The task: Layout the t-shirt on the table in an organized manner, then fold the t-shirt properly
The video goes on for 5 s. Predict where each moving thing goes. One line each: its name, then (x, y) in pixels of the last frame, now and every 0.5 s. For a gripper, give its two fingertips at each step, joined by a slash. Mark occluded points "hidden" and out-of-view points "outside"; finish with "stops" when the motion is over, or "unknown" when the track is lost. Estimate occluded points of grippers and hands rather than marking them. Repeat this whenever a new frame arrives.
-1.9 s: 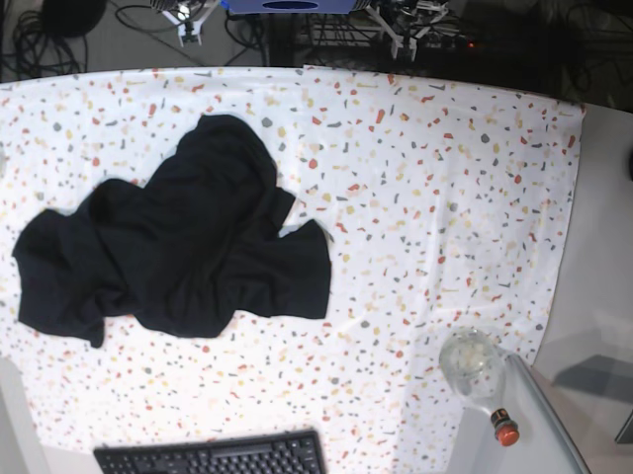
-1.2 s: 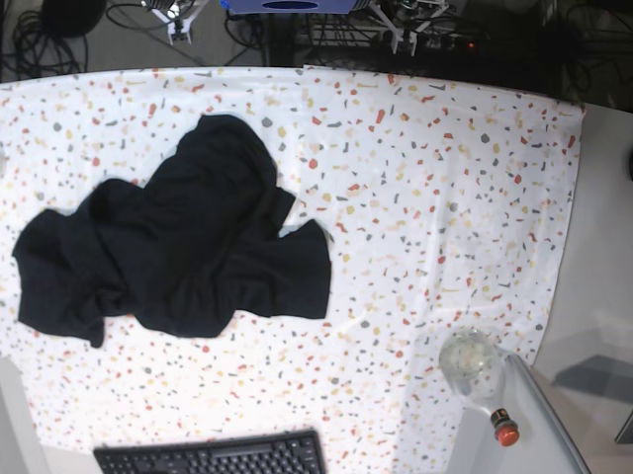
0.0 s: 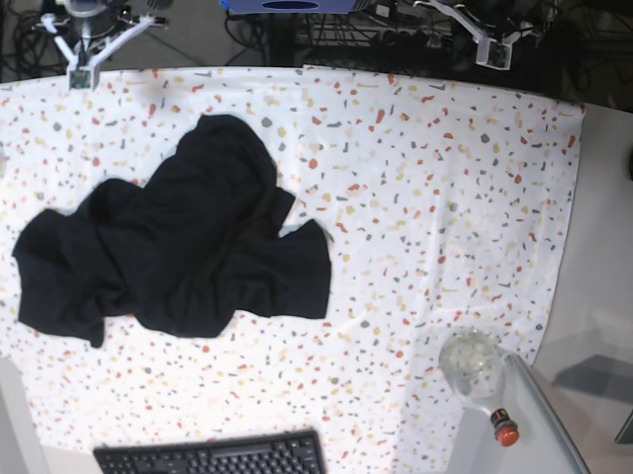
black t-shirt: (178, 243) (178, 243) (178, 245) (190, 252) (239, 276) (238, 276) (249, 259) (248, 251) (245, 251) (250, 240) (248, 232)
robot's left gripper: (455, 66)/(455, 66) (371, 166)/(371, 166) (310, 179)/(284, 170) (295, 198)/(293, 198) (426, 269)/(424, 269) (420, 265)/(419, 265) (413, 212)/(411, 211) (410, 200)/(409, 200) (410, 198)/(409, 198) (411, 194)/(410, 194) (410, 207)/(409, 207)
robot's right gripper: (102, 64)/(101, 64) (57, 198)/(56, 198) (28, 276)/outside (51, 275)/(45, 274) (33, 282)/(31, 282) (25, 325)/(23, 324) (73, 300)/(32, 300) (149, 328)/(113, 323) (143, 306)/(131, 303) (73, 271)/(72, 271) (87, 142)/(86, 142)

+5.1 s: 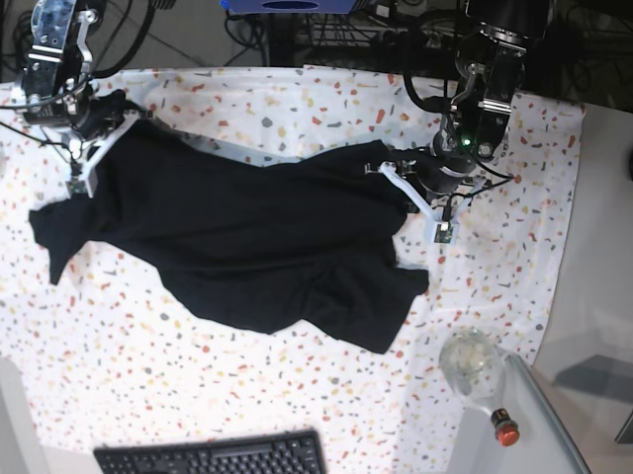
black t-shirt: (247, 231) (251, 243) (258, 240) (266, 237) (250, 248) (199, 279) (182, 294) (215, 282) (226, 276) stops
robot's left gripper: (407, 207)/(406, 207) (413, 249)/(412, 249) (482, 258)/(447, 261) (518, 173)/(487, 182) (514, 164)/(482, 172) (513, 162)/(481, 170) (473, 179)/(439, 182) (476, 185)/(441, 187) (478, 181)/(444, 184) (478, 169)/(444, 172) (477, 164)/(443, 167)
robot's right gripper: (105, 144)/(104, 143) (198, 148)/(186, 158) (177, 259)/(154, 270) (208, 320)/(189, 324) (207, 300)/(206, 301) (130, 370)/(128, 370) (160, 346)/(158, 347) (295, 276)/(293, 278) (281, 270)/(245, 288) (326, 283)/(294, 300) (301, 325)/(265, 337)

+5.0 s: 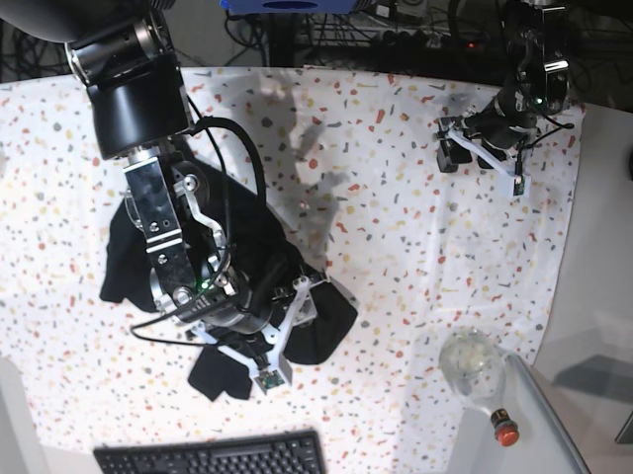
black t-shirt: (226, 276) (226, 276) (226, 276) (226, 276) (226, 276) (225, 275) (206, 266) (176, 251) (146, 237) (181, 249) (192, 258)
robot's left gripper: (477, 164)/(443, 167) (476, 160)/(442, 163) (476, 159)/(443, 162) (477, 160)/(444, 163) (477, 160)/(445, 164) (477, 160)/(445, 164) (477, 161)/(445, 164) (476, 165)/(443, 168) (478, 171)/(445, 174) (455, 197)/(420, 197) (372, 257)/(334, 249)
robot's right gripper: (301, 325)/(265, 337) (311, 313)/(277, 323) (295, 323)/(260, 329) (299, 306)/(264, 312) (300, 294)/(265, 300) (289, 309)/(286, 309) (106, 350)/(104, 350) (16, 368)/(14, 367) (122, 390)/(119, 390) (155, 386)/(152, 386) (111, 340)/(109, 340)

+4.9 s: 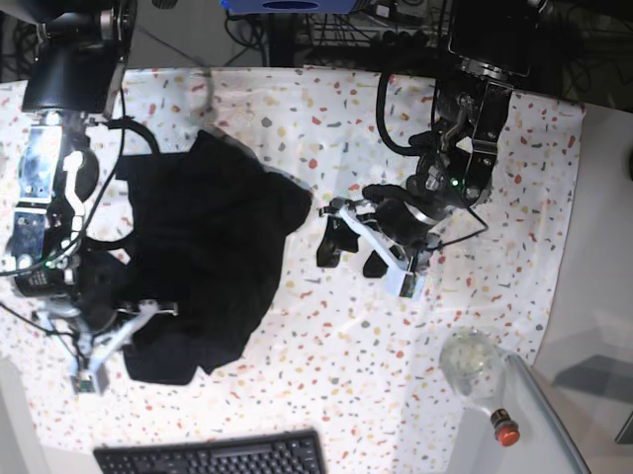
black t-shirt: (192, 258) (194, 257) (192, 257) (192, 257) (199, 254) (184, 259) (139, 260) (113, 243) (111, 242) (111, 243) (123, 244)
robot's left gripper: (362, 275)/(322, 266) (479, 181)/(444, 181) (495, 161)/(461, 163) (496, 161)/(461, 162) (471, 168)/(436, 166) (347, 207)/(309, 191) (391, 170)/(357, 149) (391, 168)/(356, 146) (392, 167)/(357, 146) (392, 168)/(357, 146) (434, 167)/(397, 152)
robot's right gripper: (142, 355)/(140, 355) (95, 318)/(87, 316) (176, 277)/(131, 285) (217, 254)/(176, 263) (218, 281)/(217, 281) (240, 323)/(239, 324) (27, 270)/(26, 270) (22, 245)/outside (86, 195)/(45, 190) (208, 187)/(174, 208) (192, 210)/(160, 228)

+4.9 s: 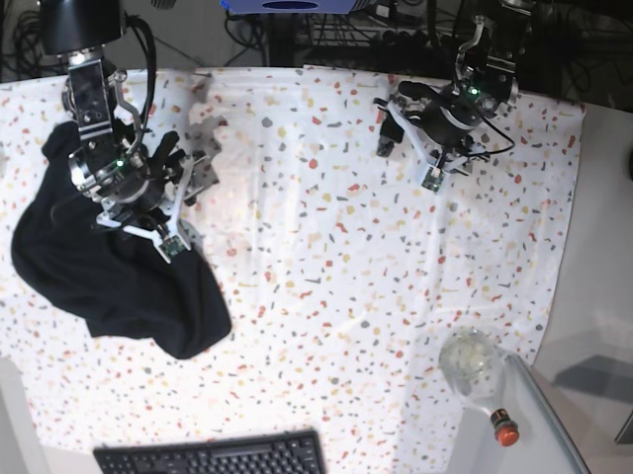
black t-shirt: (113, 247) (162, 235) (206, 225) (224, 225) (224, 223) stops
robot's left gripper: (422, 167)/(386, 151) (446, 162)/(408, 150) (460, 171)/(422, 160) (478, 178)/(440, 172) (376, 221)/(337, 209) (394, 235)/(358, 232) (449, 220)/(417, 218) (363, 191)/(341, 194) (330, 186)/(306, 183) (307, 182)/(281, 174) (261, 190)/(256, 188)
robot's right gripper: (192, 208)/(160, 226) (173, 229)/(172, 230) (260, 260)/(259, 261) (142, 334)/(141, 335) (171, 305)/(170, 305) (263, 185)/(262, 186) (266, 135)/(266, 136) (277, 115)/(256, 141) (243, 139)/(218, 163) (237, 145)/(211, 168) (135, 194)/(104, 198)

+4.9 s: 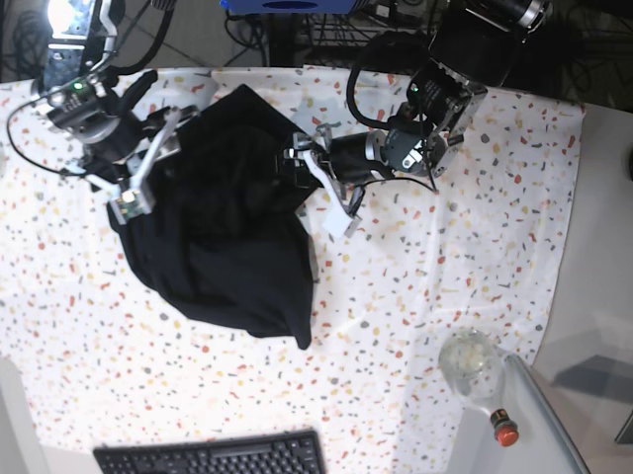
black t-shirt: (226, 219) (240, 237) (254, 255) (255, 263) (257, 276) (267, 282) (269, 285) (269, 285) (250, 280) (177, 360) (156, 380)
robot's left gripper: (276, 181)/(257, 177) (258, 243)/(258, 243) (247, 323)/(246, 322) (228, 315)/(227, 315) (228, 318)/(228, 317) (260, 355)/(259, 355) (253, 394)/(253, 394) (256, 397)/(255, 398) (263, 398)/(263, 398) outside outside
robot's right gripper: (171, 183)/(140, 193) (119, 149)/(92, 150) (177, 139)/(151, 142) (227, 179)/(203, 180) (271, 208)/(250, 208) (195, 200)/(195, 200) (191, 214)/(168, 220) (251, 233)/(199, 248) (204, 245)/(201, 246) (77, 377)/(74, 378) outside

